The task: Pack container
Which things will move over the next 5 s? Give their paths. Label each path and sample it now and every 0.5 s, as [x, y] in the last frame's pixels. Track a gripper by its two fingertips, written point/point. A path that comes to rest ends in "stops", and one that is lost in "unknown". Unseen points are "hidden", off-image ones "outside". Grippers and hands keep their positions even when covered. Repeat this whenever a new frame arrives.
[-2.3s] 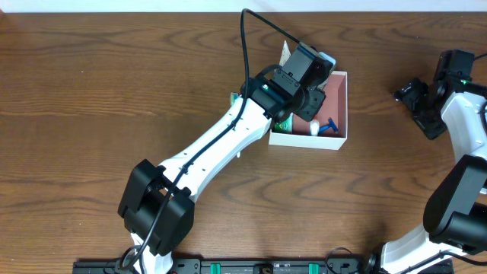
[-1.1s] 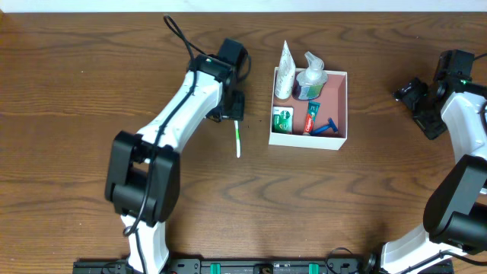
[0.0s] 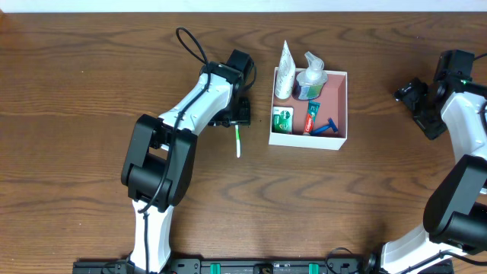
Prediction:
green and white toothbrush: [237, 126] [234, 126] [231, 127] [236, 108] [247, 77] [298, 72] [318, 94] [308, 103] stops
robot's left gripper: [221, 122]/[242, 122] [220, 129]/[241, 128] [227, 129]/[234, 129] [230, 129]/[231, 129] [239, 93]/[239, 93] [313, 72]/[314, 73] [320, 94]/[322, 96] [306, 91]/[315, 104] [223, 77]/[261, 109] [191, 90]/[236, 122] [183, 84]/[230, 103]

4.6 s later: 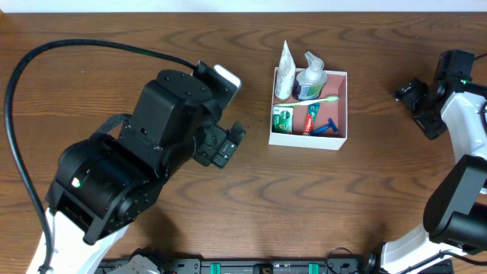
robot's left gripper: [190, 92]/[235, 124] [174, 84]/[221, 99] [145, 142]/[186, 149] [140, 150]/[181, 155] stops

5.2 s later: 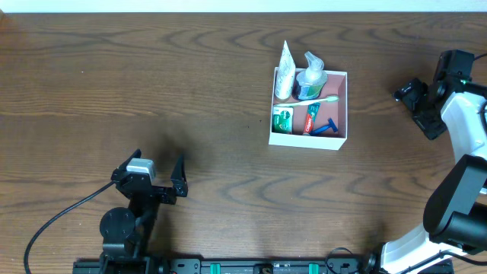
robot's right gripper: [402, 99]/[425, 127] [400, 98]/[423, 126] [370, 67]/[408, 86] [386, 91]/[426, 109] [375, 137]/[411, 150] [363, 147]/[399, 153] [358, 152]/[395, 154] stops

